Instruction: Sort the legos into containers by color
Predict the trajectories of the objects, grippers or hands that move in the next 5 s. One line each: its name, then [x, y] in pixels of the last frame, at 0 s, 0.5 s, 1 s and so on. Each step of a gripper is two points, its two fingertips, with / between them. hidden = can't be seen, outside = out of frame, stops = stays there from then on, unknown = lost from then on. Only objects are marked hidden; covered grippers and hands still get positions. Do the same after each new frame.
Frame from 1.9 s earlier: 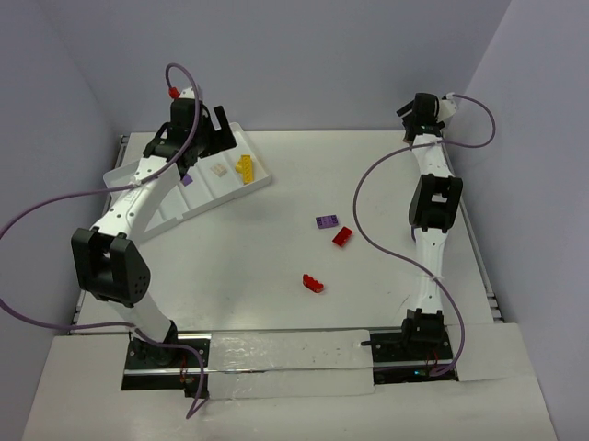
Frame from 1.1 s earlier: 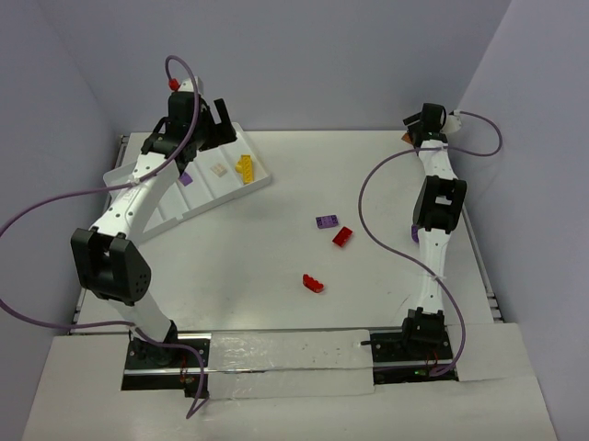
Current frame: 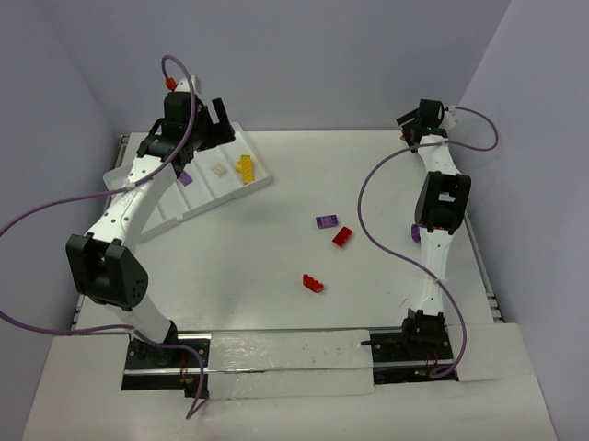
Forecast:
orange flat lego plate: [409, 140] [409, 140] [409, 140] [409, 140] [396, 149] [373, 165] [353, 180] [344, 186] [343, 186] [338, 181] [331, 181]
left gripper: [216, 98]/[199, 103] [218, 100]/[201, 105] [222, 101]/[205, 105] [223, 101]/[206, 105] [219, 101]/[202, 105] [212, 100]/[196, 106] [211, 103]/[194, 109] [230, 116]/[214, 121] [264, 133]/[248, 136] stops
right gripper: [397, 121]/[410, 147] [400, 119]/[409, 143] [401, 117]/[409, 143] [401, 118]/[409, 144] [388, 128]/[399, 154] [365, 145]/[381, 171] [350, 155]/[371, 180] [356, 154]/[379, 173] [344, 173]/[366, 190] [327, 169]/[351, 183] [319, 178]/[341, 183]

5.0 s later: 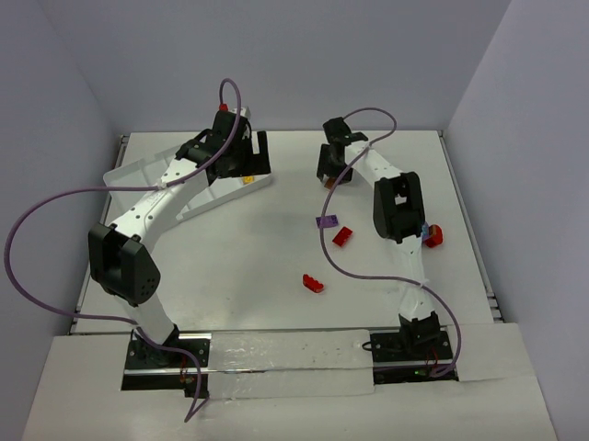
orange flat lego plate: [331, 181] [324, 185] [296, 212] [294, 214] [294, 214] [294, 214] [290, 215] [257, 199] [183, 186] [170, 188] [169, 190]
left gripper: [261, 131]/[246, 134] [261, 136]/[245, 138] [254, 133]/[240, 136] [252, 137]/[238, 141] [288, 184]/[262, 186] [308, 207]/[275, 210] [298, 212]/[282, 214] [264, 196]/[249, 199] [188, 181]/[175, 188] [177, 177]/[159, 187] [187, 153]/[170, 163]
right gripper: [319, 178]/[341, 183] [316, 184]/[331, 186] [285, 212]/[307, 211] [301, 193]/[326, 195] [334, 189]/[359, 196] [355, 179]/[380, 191] [359, 177]/[383, 189] [361, 176]/[385, 188] [355, 176]/[381, 187] [353, 177]/[378, 188] [347, 190]/[373, 199]

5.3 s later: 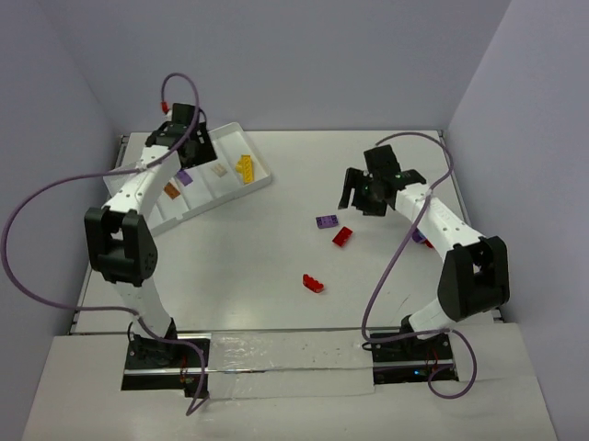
red rectangular lego brick: [342, 236] [342, 236] [340, 234] [337, 232] [288, 226] [274, 232] [274, 232] [272, 231] [225, 212] [151, 189] [140, 197]
left gripper: [202, 123]/[190, 130] [265, 146]/[252, 150] [261, 143]/[249, 147] [251, 139]/[239, 142] [212, 135]/[200, 141] [233, 159]/[213, 164] [277, 217]/[242, 216] [279, 227]/[255, 225] [232, 210]/[218, 214] [156, 184]/[144, 195] [153, 183]/[135, 198]
right gripper: [341, 207]/[367, 214] [331, 232]/[357, 240] [330, 234]/[350, 239] [331, 232]/[345, 234] [280, 229]/[298, 228] [286, 225]/[311, 223] [345, 197]/[368, 204] [352, 197]/[375, 204] [350, 198]/[374, 205] [348, 199]/[372, 207] [346, 201]/[371, 209]

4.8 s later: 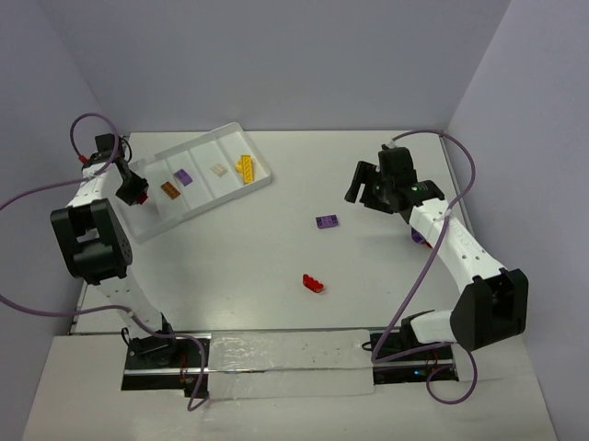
red curved lego brick: [313, 283] [313, 283] [313, 283] [312, 282] [294, 267] [261, 242] [263, 243] [263, 243] [265, 242] [243, 234] [140, 200]
left gripper: [145, 189]/[133, 201] [164, 174]/[136, 193] [214, 149]/[202, 154] [218, 148]/[206, 153] [211, 148]/[199, 154] [201, 151]/[190, 159] [208, 159]/[196, 166] [273, 220]/[242, 243] [273, 229]/[252, 245] [246, 225]/[235, 236] [141, 191]/[130, 206]
right gripper: [347, 200]/[372, 208] [345, 203]/[370, 210] [317, 256]/[341, 250] [307, 286]/[326, 278] [288, 266]/[301, 265] [258, 239]/[273, 236] [271, 226]/[294, 219] [329, 209]/[352, 210] [330, 213]/[352, 214] stops

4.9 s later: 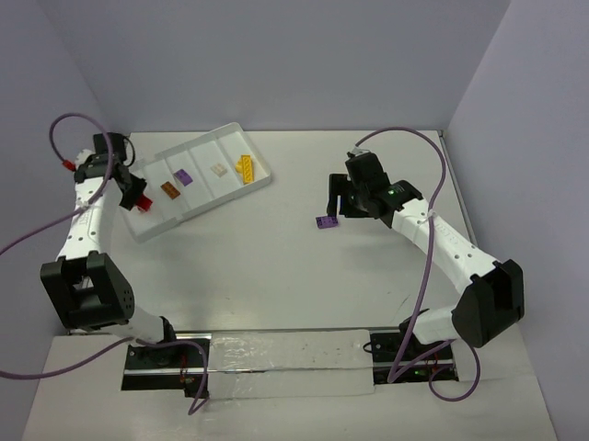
red curved lego brick: [142, 201] [128, 193] [124, 196] stops
purple flat lego brick: [327, 221] [327, 221] [327, 221] [327, 221] [327, 221] [327, 221] [327, 221] [325, 221] [316, 218] stops
purple rounded lego with blue print: hidden hidden hidden [421, 232] [421, 232] [421, 232] [396, 232] [358, 232] [328, 232] [322, 232] [322, 232]
red rounded lego with brown piece: hidden hidden hidden [433, 236] [433, 236] [433, 236] [409, 233] [371, 229] [342, 227] [336, 227] [336, 227]
left gripper: [144, 192]/[132, 208] [128, 185]/[118, 197] [131, 168]/[112, 185] [153, 110]/[141, 120] [183, 114]/[172, 122] [214, 130]/[202, 135] [226, 136]/[214, 141] [234, 145]/[220, 150] [271, 187]/[246, 193] [306, 212]/[288, 223] [320, 220]/[308, 234]
right gripper: [331, 216]/[353, 217] [331, 216]/[353, 217] [334, 214]/[355, 216] [356, 202]/[377, 207] [384, 204]/[407, 218] [413, 209]/[438, 232] [399, 212]/[426, 236] [361, 214]/[388, 232] [338, 209]/[363, 222] [339, 206]/[365, 219] [349, 204]/[375, 217]

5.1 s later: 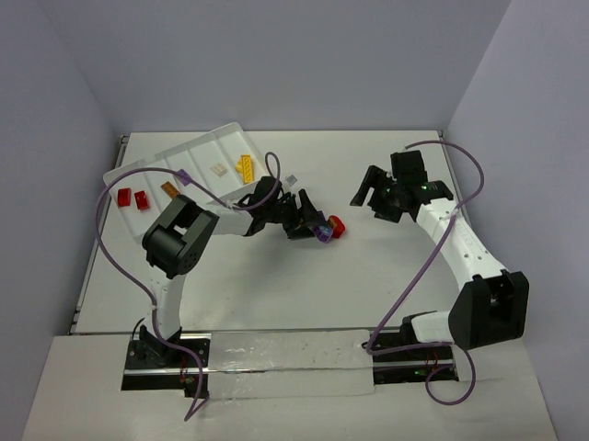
purple rounded lego with blue print: [322, 232] [323, 231] [323, 219] [315, 208] [306, 209] [305, 208] [303, 203] [302, 204] [282, 205] [202, 184] [182, 180]
red rounded lego with brown piece: [336, 227] [336, 227] [337, 215] [332, 204] [324, 206] [323, 205] [322, 201] [324, 201] [334, 210] [348, 220] [348, 219]
left gripper: [321, 221]/[311, 236] [324, 224]/[315, 235] [326, 215]/[317, 222] [318, 204]/[312, 210] [309, 205]/[303, 210] [308, 204]/[302, 208] [307, 200]/[301, 204] [306, 200]/[300, 205] [286, 201]/[279, 207] [206, 180]/[199, 188] [186, 175]/[178, 185]
right gripper: [352, 204]/[378, 217] [352, 205]/[378, 218] [350, 205]/[373, 217] [340, 199]/[358, 208] [331, 196]/[347, 205] [330, 201]/[341, 210] [326, 203]/[333, 211] [327, 205]/[332, 213] [336, 213]/[342, 220] [349, 221]/[355, 229] [349, 220]/[355, 228]

